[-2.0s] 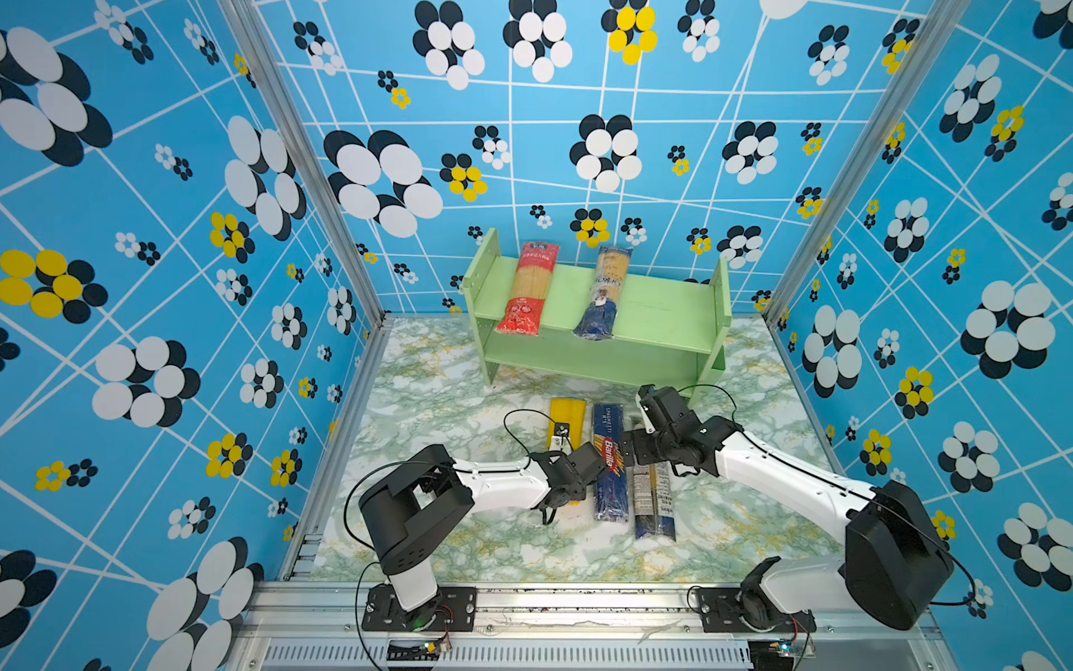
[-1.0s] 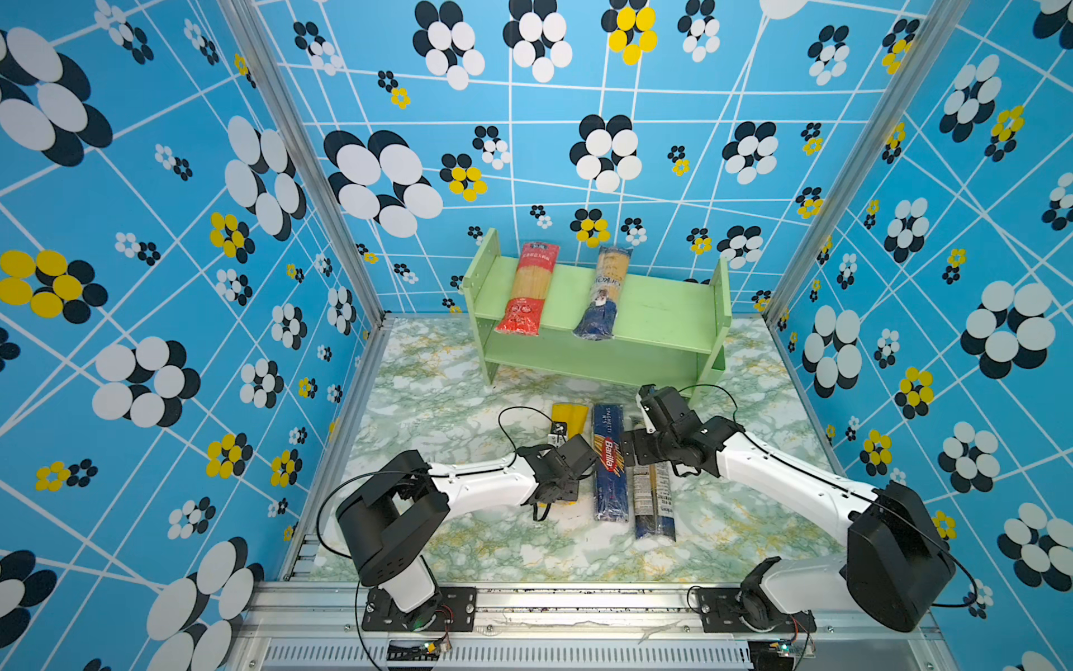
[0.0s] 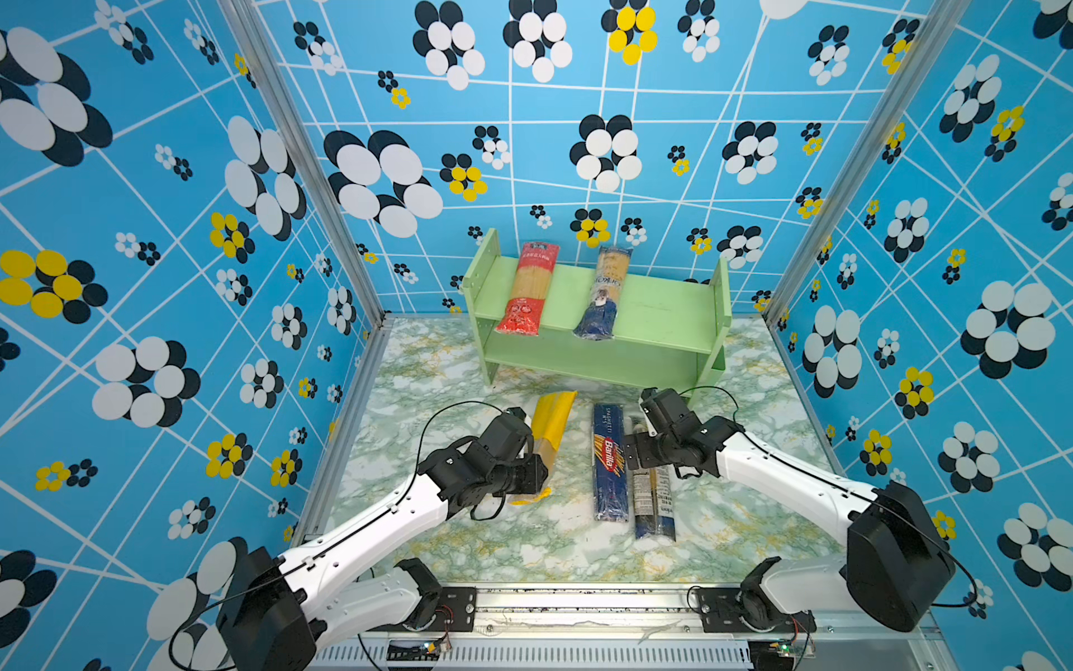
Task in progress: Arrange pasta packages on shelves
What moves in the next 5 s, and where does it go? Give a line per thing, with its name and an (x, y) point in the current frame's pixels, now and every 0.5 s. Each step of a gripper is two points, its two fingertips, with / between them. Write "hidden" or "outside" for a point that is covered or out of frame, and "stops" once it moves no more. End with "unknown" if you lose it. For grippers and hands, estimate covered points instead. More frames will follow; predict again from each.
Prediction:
yellow spaghetti bag: (543, 446) (558, 429) (576, 401) (607, 368) (637, 330) (665, 289) (672, 273) (664, 286) (668, 290) stops
robot's left gripper: (535, 471)/(550, 471) (548, 459)/(562, 460) (559, 436)/(572, 439) (585, 402)/(597, 406) (625, 371)/(638, 373) (652, 331)/(668, 330) (667, 306)/(684, 303) (659, 318)/(675, 315) stops

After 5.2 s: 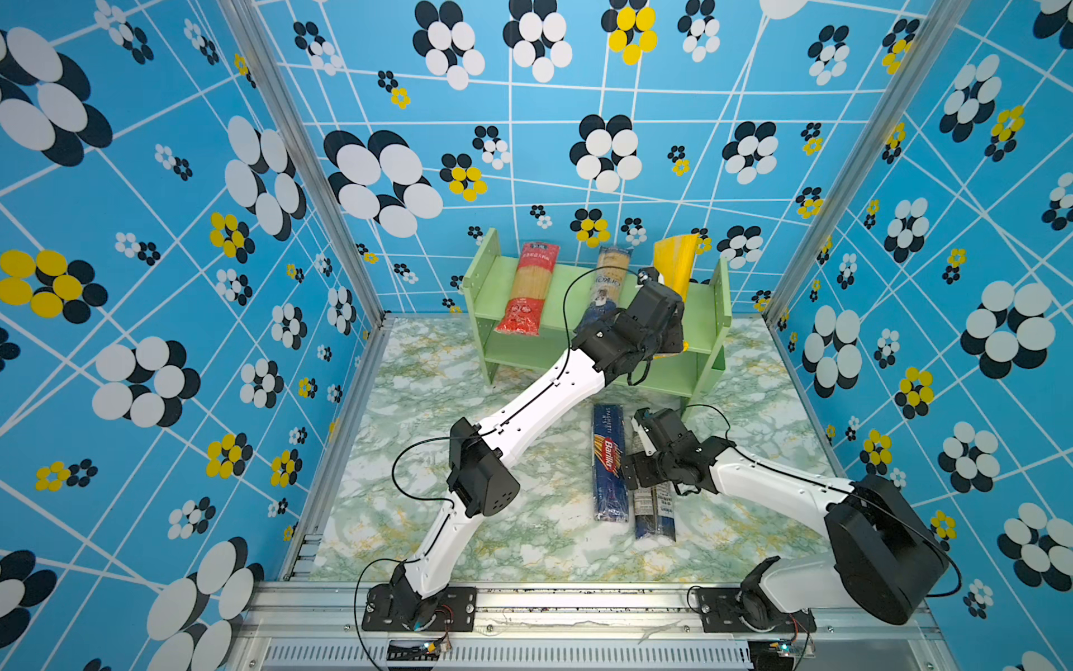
yellow spaghetti bag: (669, 294) (669, 294) (671, 295) (674, 305) (678, 310) (680, 312) (683, 314) (682, 313) (678, 312) stops
robot's left gripper: (662, 324)/(679, 323) (662, 323)/(679, 322) (662, 322)/(680, 321) (661, 317)/(684, 316) (663, 314)/(686, 313) (667, 310)/(696, 309) (662, 317)/(700, 320) (656, 326)/(693, 333) (656, 328)/(685, 332) stops

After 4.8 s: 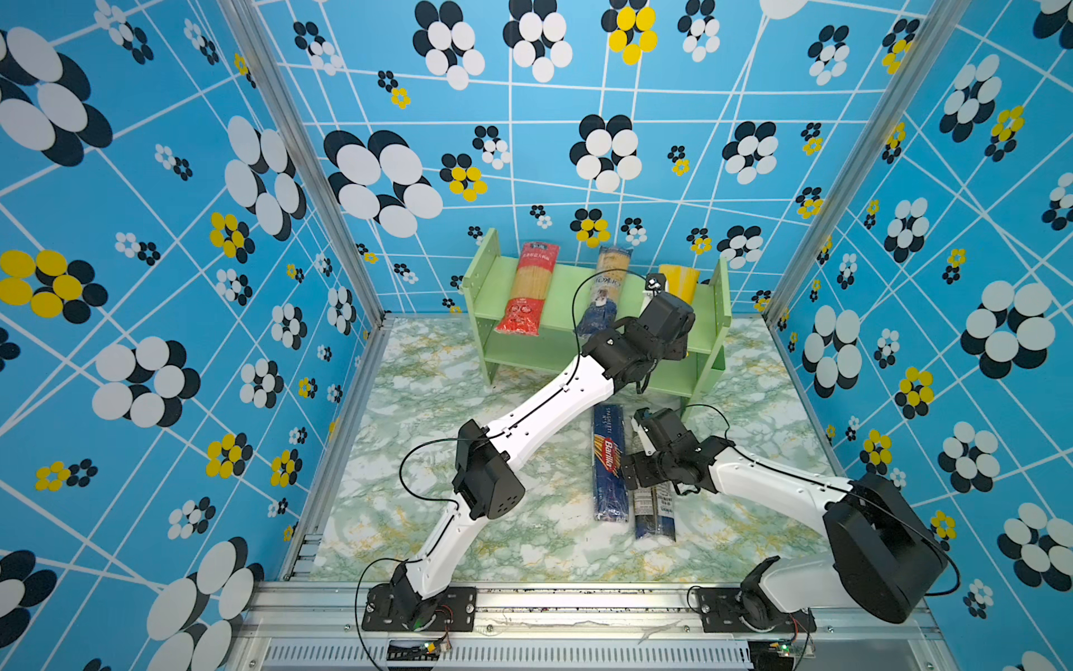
robot's left gripper: (647, 326)/(679, 328) (640, 321)/(682, 325) (642, 321)/(688, 329) (647, 311)/(695, 326) (588, 392)/(631, 405) (563, 442)/(604, 450) (567, 449)/(607, 455) (563, 452)/(602, 458) (561, 456)/(600, 462) (558, 460)/(597, 466) (551, 468)/(590, 473)
robot's right gripper: (621, 472)/(658, 461) (621, 472)/(658, 462) (621, 473)/(658, 462) (622, 472)/(660, 461) (627, 462)/(666, 453) (637, 457)/(679, 452) (641, 453)/(684, 451) (639, 455)/(682, 454) (634, 457)/(676, 456) (628, 464)/(669, 461) (614, 461)/(655, 457)

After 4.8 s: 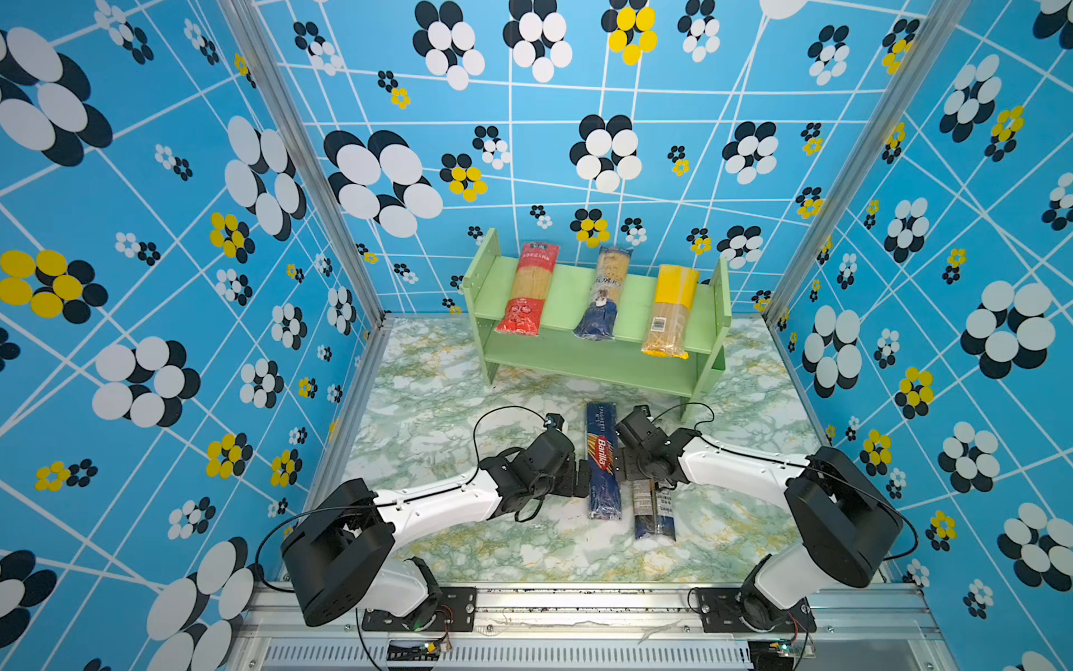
blue Barilla spaghetti pack: (602, 460) (584, 457) (582, 456) (580, 456) (574, 454) (568, 453) (568, 453) (568, 452) (568, 450) (562, 446) (544, 444)
robot's left gripper: (553, 466)/(592, 471) (552, 471)/(591, 477) (560, 479)/(599, 489) (565, 487)/(605, 497) (538, 489)/(578, 496) (543, 483)/(582, 494) (542, 480)/(579, 492) (549, 477)/(576, 485) (553, 477)/(570, 482) (552, 474)/(566, 478) (530, 475)/(544, 479)
robot's right gripper: (620, 464)/(661, 460) (600, 457)/(640, 451) (603, 452)/(644, 444) (609, 454)/(650, 444) (617, 454)/(658, 445) stops

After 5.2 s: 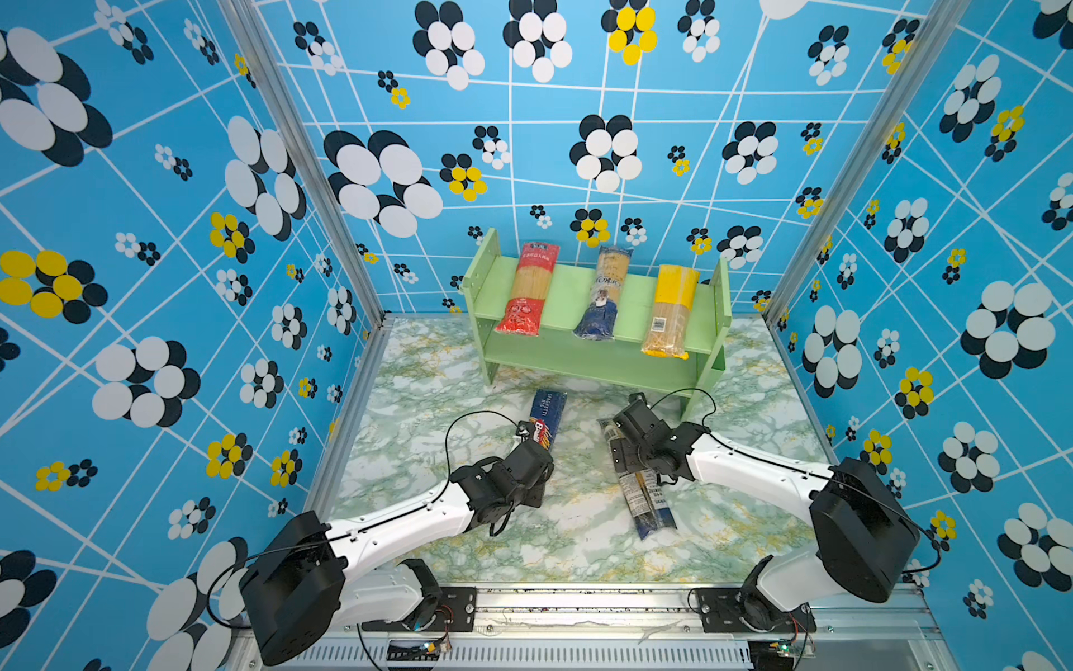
blue Barilla spaghetti pack: (538, 443) (536, 442) (534, 437) (531, 428) (535, 409) (540, 384) (547, 374) (550, 367) (553, 360) (556, 353) (557, 348)
robot's left gripper: (526, 472)/(540, 475) (523, 477)/(537, 480) (521, 472)/(536, 475) (520, 462)/(535, 465) (521, 441)/(536, 444) (526, 418)/(540, 421) (531, 410)/(546, 413) (536, 402)/(551, 405) (540, 396)/(554, 399) (543, 384)/(557, 386) (545, 382)/(559, 385)

